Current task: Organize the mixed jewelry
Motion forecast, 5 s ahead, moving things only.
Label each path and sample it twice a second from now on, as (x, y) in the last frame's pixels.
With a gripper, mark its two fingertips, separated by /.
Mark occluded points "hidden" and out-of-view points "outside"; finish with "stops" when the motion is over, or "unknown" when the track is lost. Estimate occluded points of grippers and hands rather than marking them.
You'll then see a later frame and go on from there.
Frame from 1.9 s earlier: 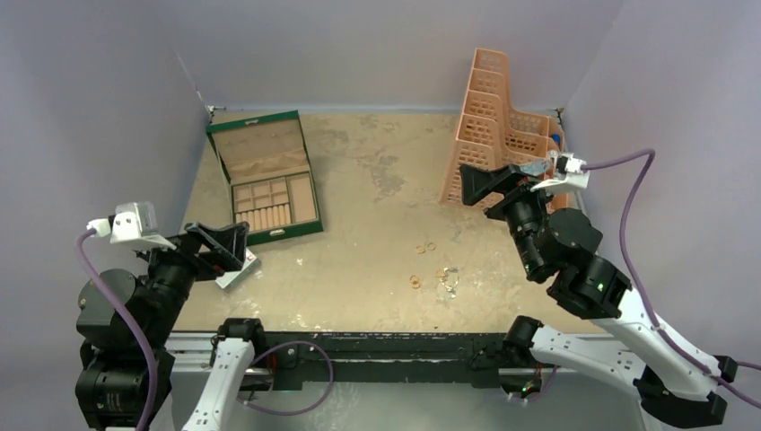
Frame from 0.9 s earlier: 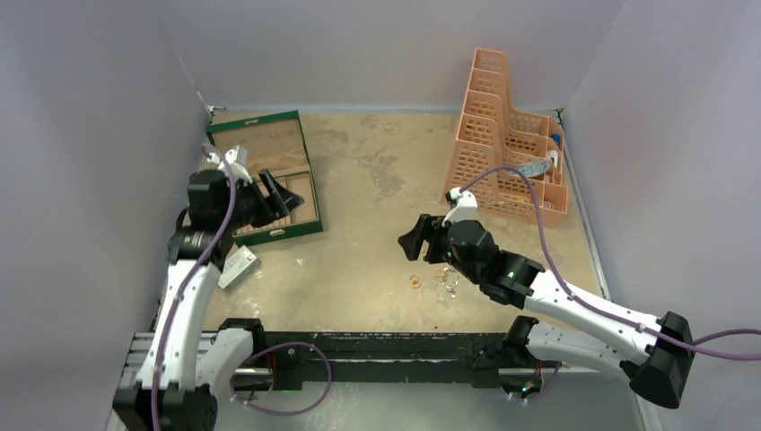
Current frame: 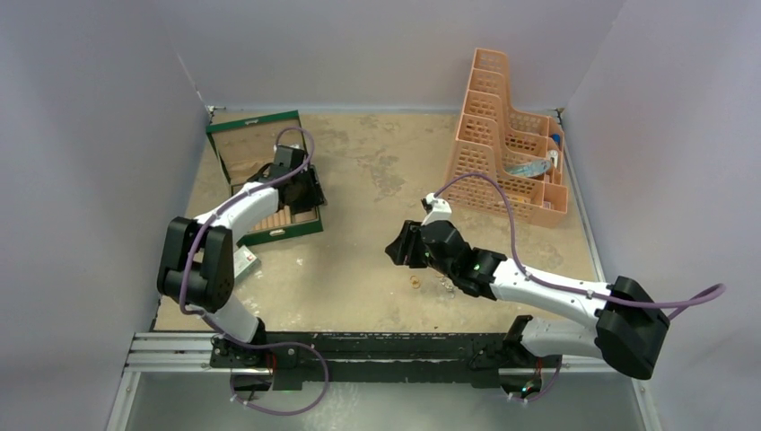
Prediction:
green jewelry box: (265, 177) (294, 180) (332, 194) (344, 202) stops
robot's left gripper: (312, 207)/(325, 202) (336, 211)/(338, 210) (381, 224)/(383, 223) (393, 238)/(397, 236) (382, 235)/(397, 229) (369, 232)/(385, 228) stops
robot's right gripper: (387, 248)/(401, 248) (391, 247)/(405, 247) (414, 251)/(430, 255) (423, 261)/(436, 265) (419, 272)/(429, 273) (416, 280)/(420, 281) (414, 277)/(414, 277) (414, 275)/(415, 275) (412, 277)/(417, 278) stops

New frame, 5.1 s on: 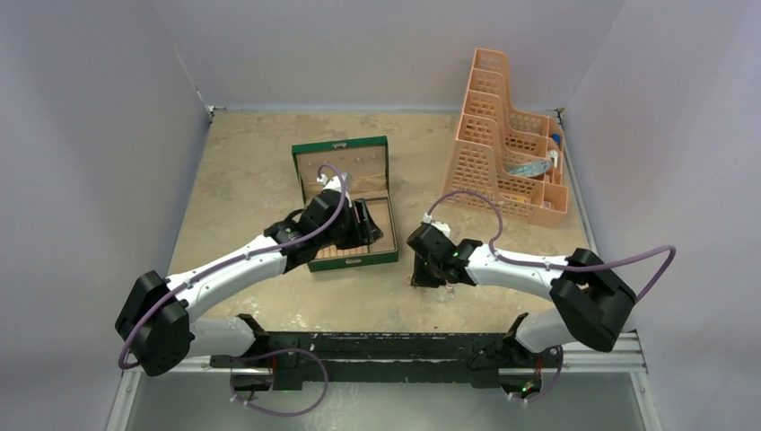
gold ring: (411, 280) (410, 277) (410, 276) (406, 266) (394, 249) (390, 248) (386, 243) (383, 235) (389, 233) stops
robot's left gripper: (365, 236)/(381, 233) (365, 236)/(381, 233) (360, 239)/(382, 235) (366, 252)/(387, 247) (383, 251)/(393, 246) (384, 246)/(388, 245) (385, 244)/(386, 244) (383, 231)/(383, 231) (388, 231)/(388, 231) stops
robot's right gripper: (413, 282)/(416, 282) (412, 276)/(417, 276) (413, 275)/(414, 275) (409, 260)/(409, 260) (395, 242)/(395, 242) (389, 242)/(389, 242) (388, 243)/(390, 244) (387, 233)/(397, 236) (395, 219)/(396, 222) (393, 223)/(394, 226) (393, 226)/(395, 229)

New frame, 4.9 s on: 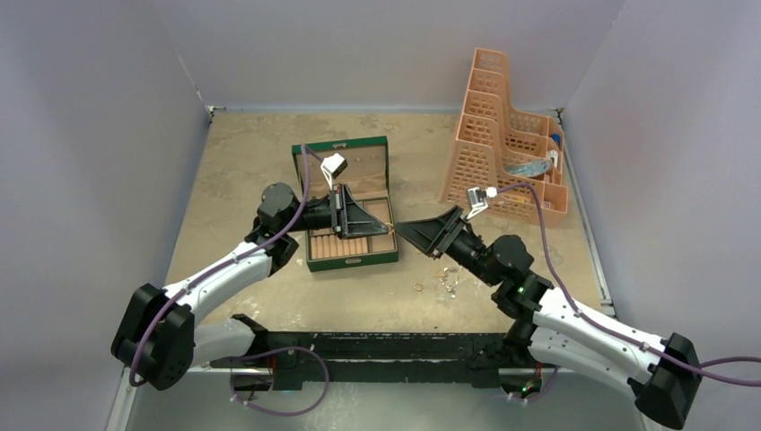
robot's left gripper: (388, 227)/(388, 227) (388, 225)/(388, 225) (389, 225)/(388, 224) (378, 230)/(381, 226) (319, 211)/(342, 205) (292, 212)/(322, 209) stops
robot's right gripper: (394, 225)/(396, 228) (393, 226)/(394, 228) (391, 223)/(392, 224) (390, 218)/(391, 219) (366, 226)/(367, 226) (348, 244)/(349, 244) (353, 240)/(355, 240) (355, 241)/(357, 241) (359, 238)/(361, 238) (358, 240)/(359, 240) (353, 241)/(360, 240)

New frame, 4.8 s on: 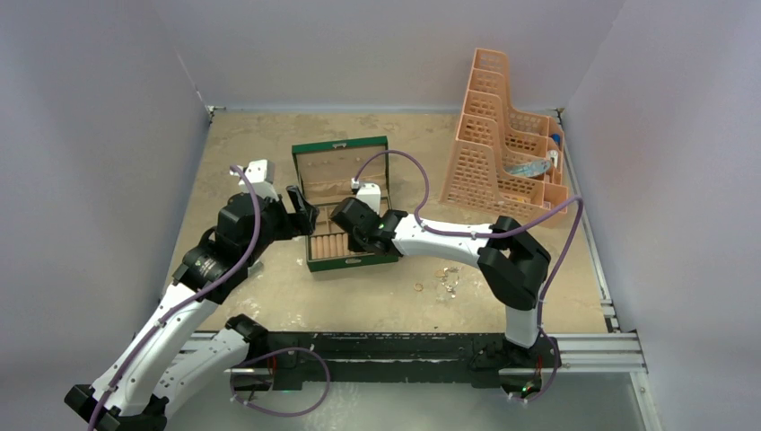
small gold ring: (419, 287) (419, 287) (419, 287) (419, 287) (419, 287) (419, 287) (419, 287) (419, 287) hidden (402, 251) (397, 249)
robot's left gripper: (286, 211)/(317, 209) (287, 213)/(317, 210) (289, 214)/(319, 212) (290, 214)/(321, 212) (290, 214)/(321, 212) (292, 215)/(322, 213) (302, 217)/(332, 215) (308, 218)/(337, 218) (317, 222)/(344, 222) (361, 247)/(379, 243) (380, 242)/(389, 240)
robot's right gripper: (356, 240)/(359, 240) (355, 235)/(363, 235) (360, 236)/(362, 235) (358, 237)/(360, 237) (358, 238)/(359, 238) (367, 221)/(374, 221) (426, 281)/(433, 283) (420, 284)/(425, 285) (421, 284)/(421, 284) (414, 263)/(414, 263) (399, 246)/(399, 246)

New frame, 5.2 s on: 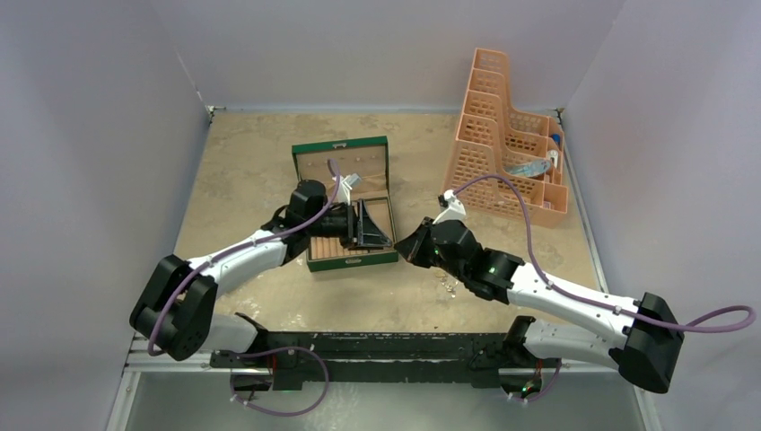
small gold ring: (392, 248) (390, 248) (384, 236) (377, 225) (374, 213) (375, 204) (374, 204) (373, 205) hidden hidden hidden
robot's left gripper: (384, 244)/(391, 242) (386, 244)/(389, 243) (387, 246)/(388, 246) (381, 235)/(381, 235) (375, 213)/(375, 213) (373, 201)/(373, 200) (373, 203)/(372, 203) (372, 205)/(372, 204) (331, 220)/(343, 209) (275, 219)/(297, 208) (277, 222)/(300, 211)
robot's right gripper: (396, 245)/(396, 245) (393, 246)/(393, 246) (391, 246)/(391, 246) (384, 233)/(399, 239) (375, 208)/(378, 211) (376, 205)/(376, 206) (376, 205)/(376, 205) (375, 205)/(375, 205) (354, 213)/(354, 213) (346, 247)/(346, 247) (349, 243)/(349, 243)

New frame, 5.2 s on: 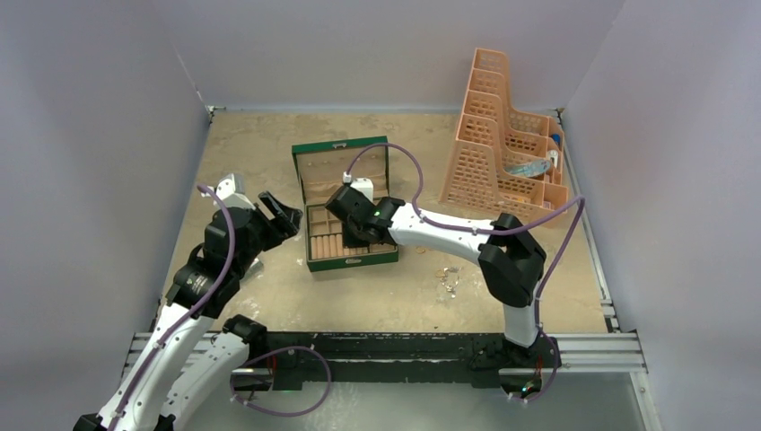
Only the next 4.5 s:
robot's left gripper: (276, 222)/(299, 211) (276, 222)/(299, 211) (277, 222)/(300, 211) (283, 221)/(308, 212) (308, 218)/(334, 216) (319, 219)/(338, 218) (321, 218)/(338, 218) (321, 219)/(338, 219) (322, 219)/(337, 218) (351, 212)/(361, 209)
robot's right gripper: (351, 241)/(351, 241) (350, 241)/(350, 241) (350, 242)/(350, 242) (350, 226)/(361, 226) (427, 248)/(442, 253) (431, 264)/(437, 265) (433, 266)/(437, 268) (436, 269)/(438, 270) (429, 258)/(429, 258) (397, 198)/(397, 198)

